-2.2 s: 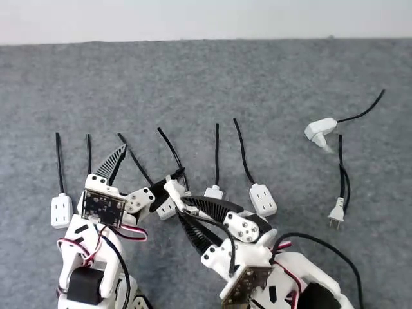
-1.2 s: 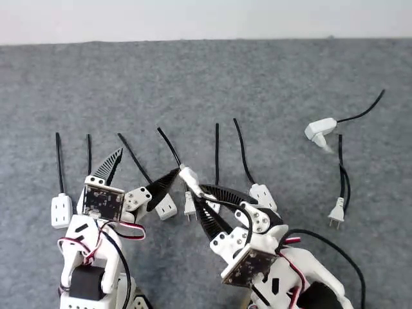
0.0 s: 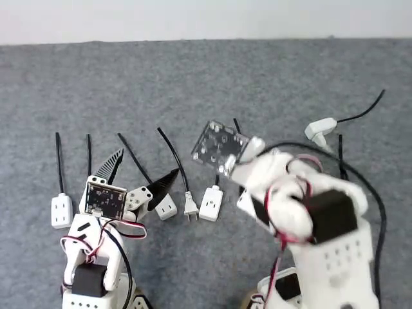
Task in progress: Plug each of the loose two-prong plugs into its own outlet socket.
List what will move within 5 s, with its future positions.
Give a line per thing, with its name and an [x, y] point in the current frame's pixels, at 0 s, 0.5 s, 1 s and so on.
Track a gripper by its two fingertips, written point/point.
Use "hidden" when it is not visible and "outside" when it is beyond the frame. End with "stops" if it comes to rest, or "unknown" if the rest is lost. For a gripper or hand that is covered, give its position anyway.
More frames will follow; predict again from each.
white two-prong plug with black cord: hidden hidden hidden [223, 210] [222, 208] [222, 210] [223, 214] [223, 214] [222, 218] [220, 221] [220, 223]
left gripper: [123, 148]/[180, 169] [124, 148]/[180, 169] [124, 149]/[180, 169] [124, 149]/[180, 169] [124, 149]/[180, 169] [126, 149]/[181, 171] [132, 151]/[184, 175] stops
right gripper: [248, 177]/[254, 171] [260, 189]/[262, 181] [256, 205]/[256, 190] [247, 220]/[244, 198] [242, 228]/[240, 205] [249, 226]/[248, 205] [248, 225]/[245, 206] [248, 224]/[246, 206] [249, 226]/[245, 208] [248, 227]/[244, 211] [247, 230]/[244, 213]

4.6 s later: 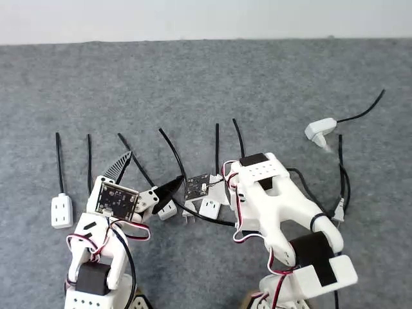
white two-prong plug with black cord: [220, 221] [220, 223] [220, 225] [220, 228] [219, 229] [218, 230] [218, 230] [210, 202] [202, 174] [188, 147] [171, 120]
left gripper: [132, 151]/[184, 175] [132, 151]/[184, 175] [132, 151]/[184, 175] [132, 151]/[184, 175] [132, 151]/[184, 175] [132, 151]/[184, 175] [132, 151]/[184, 175] [130, 148]/[184, 171] [128, 145]/[184, 167] [133, 145]/[190, 171] [144, 148]/[201, 180]
right gripper: [247, 228]/[243, 211] [247, 230]/[244, 214] [248, 234]/[245, 219] [248, 237]/[245, 225] [248, 239]/[245, 228] [247, 240]/[246, 231] [247, 242]/[246, 234] [240, 214]/[239, 206] [232, 186]/[232, 177] [223, 165]/[225, 157] [213, 149]/[216, 141]

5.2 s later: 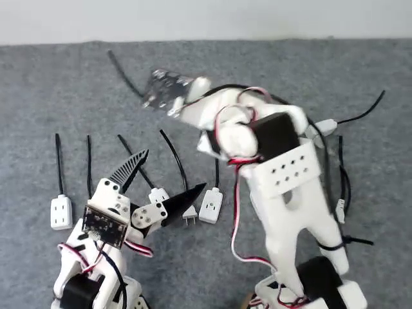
white two-prong plug with black cord: [164, 109] [113, 133] [103, 150] [113, 160] [114, 160] [119, 163] [143, 188] [166, 212] [176, 222] stops
left gripper: [148, 149]/[206, 183] [147, 154]/[206, 184] [140, 149]/[198, 178] [135, 147]/[195, 172] [145, 156]/[204, 185] [136, 146]/[198, 176] [136, 142]/[199, 172] [135, 138]/[199, 168] [137, 138]/[199, 167] [118, 137]/[178, 158] [83, 149]/[138, 162]
right gripper: [209, 143]/[212, 135] [177, 161]/[179, 153] [166, 175]/[167, 167] [174, 185]/[176, 176] [174, 185]/[176, 176] [175, 187]/[177, 175] [181, 200]/[183, 182] [187, 212]/[190, 189] [190, 218]/[192, 191] [190, 216]/[194, 189] [180, 211]/[192, 188]

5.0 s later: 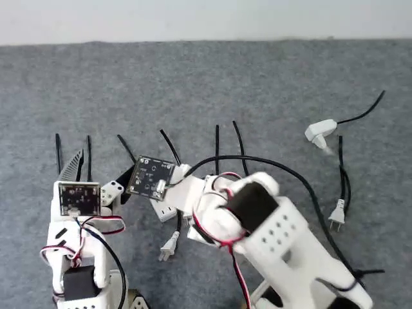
white two-prong plug with black cord: [183, 182] [183, 182] [183, 182] [183, 182] [183, 182] [183, 182] hidden [180, 185] [169, 191] [158, 166] [146, 141]
white outlet socket with black cord: [213, 184] [213, 184] [213, 184] [215, 187] [222, 197] stops
left gripper: [83, 149]/[138, 162] [78, 154]/[135, 162] [74, 160]/[132, 162] [73, 162]/[131, 162] [74, 162]/[131, 162] [74, 162]/[132, 162] [75, 162]/[132, 162] [75, 162]/[132, 162] [75, 162]/[132, 162] [97, 159]/[155, 171] [118, 156]/[178, 179]
right gripper: [180, 211]/[192, 188] [179, 208]/[195, 189] [179, 206]/[197, 190] [183, 206]/[203, 192] [194, 205]/[214, 193] [184, 204]/[204, 192] [182, 211]/[200, 200] [184, 210]/[196, 201] [188, 210]/[194, 203] [186, 191]/[192, 184] [184, 171]/[189, 164]

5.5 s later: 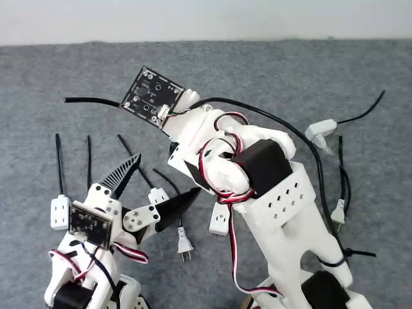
white two-prong plug with black cord: [135, 116] [127, 132] [126, 151] hidden [164, 190] [148, 183] [143, 157] [140, 135] stops
left gripper: [140, 154]/[201, 188] [141, 152]/[201, 187] [139, 150]/[197, 184] [135, 150]/[193, 181] [129, 148]/[187, 174] [113, 144]/[172, 165] [100, 143]/[162, 159] [85, 143]/[148, 153] [79, 146]/[143, 149] [84, 147]/[144, 151] [85, 146]/[145, 149]
right gripper: [182, 152]/[187, 145] [177, 165]/[182, 158] [171, 173]/[175, 166] [169, 175]/[174, 167] [169, 176]/[174, 167] [172, 178]/[181, 161] [172, 181]/[183, 162] [171, 187]/[185, 168] [180, 206]/[199, 194] [173, 227]/[193, 218] [174, 241]/[194, 232]

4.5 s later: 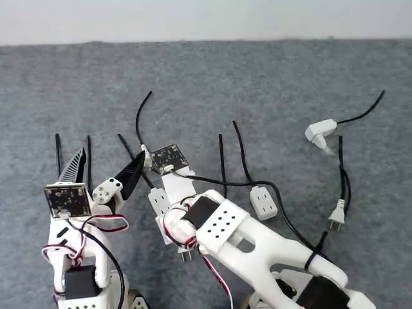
white two-prong plug with black cord: [180, 218] [180, 218] [178, 218] [178, 217] [179, 217] [182, 214] hidden hidden [177, 126] [167, 124] [160, 127]
left gripper: [84, 147]/[144, 151] [85, 146]/[145, 149] [85, 146]/[145, 149] [85, 146]/[145, 149] [85, 146]/[145, 149] [85, 146]/[145, 149] [88, 147]/[148, 151] [102, 151]/[163, 161] [117, 154]/[177, 171] [136, 154]/[195, 182] [148, 148]/[207, 184]
right gripper: [173, 227]/[193, 218] [174, 241]/[194, 232] [174, 243]/[193, 234] [175, 245]/[190, 236] [178, 245]/[188, 238] [185, 237]/[193, 230] [193, 213]/[200, 206] [198, 191]/[205, 184] [203, 168]/[209, 162] [196, 157]/[202, 151] [189, 158]/[194, 152]

